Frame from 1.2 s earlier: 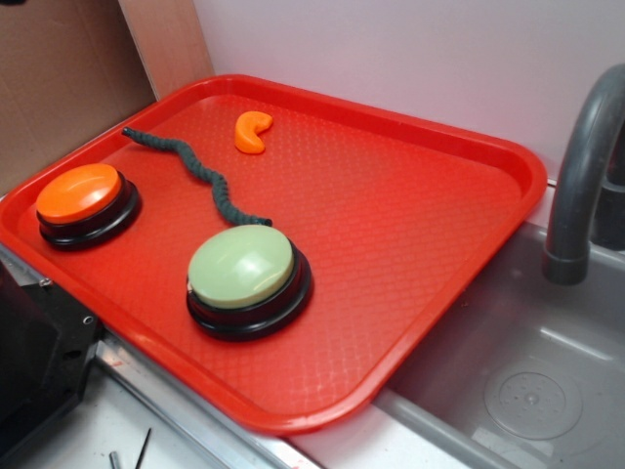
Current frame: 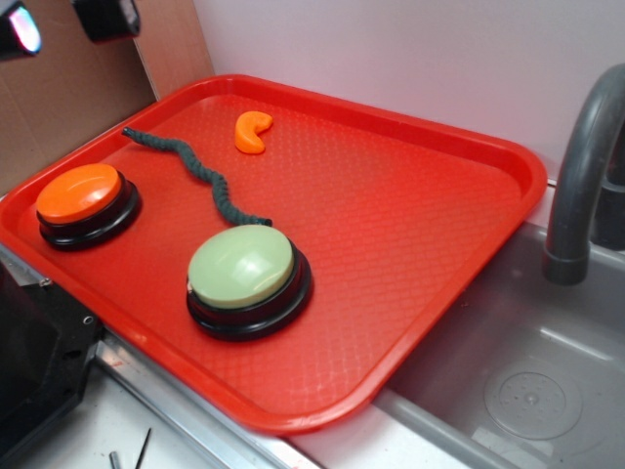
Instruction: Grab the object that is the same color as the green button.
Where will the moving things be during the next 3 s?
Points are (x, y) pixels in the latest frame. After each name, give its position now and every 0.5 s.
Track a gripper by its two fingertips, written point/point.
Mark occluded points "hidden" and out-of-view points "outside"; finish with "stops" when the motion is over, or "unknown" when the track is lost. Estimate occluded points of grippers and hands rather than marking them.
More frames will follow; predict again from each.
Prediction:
dark green rope: (199, 171) (199, 171) (197, 172) (195, 174) (193, 176) (188, 157) (181, 123)
robot's right gripper: (40, 55)/(121, 40) (117, 114)/(190, 96) (161, 150)/(227, 132) (171, 184)/(235, 166) (185, 190)/(230, 180) (194, 197)/(216, 194) (210, 132)/(227, 130)

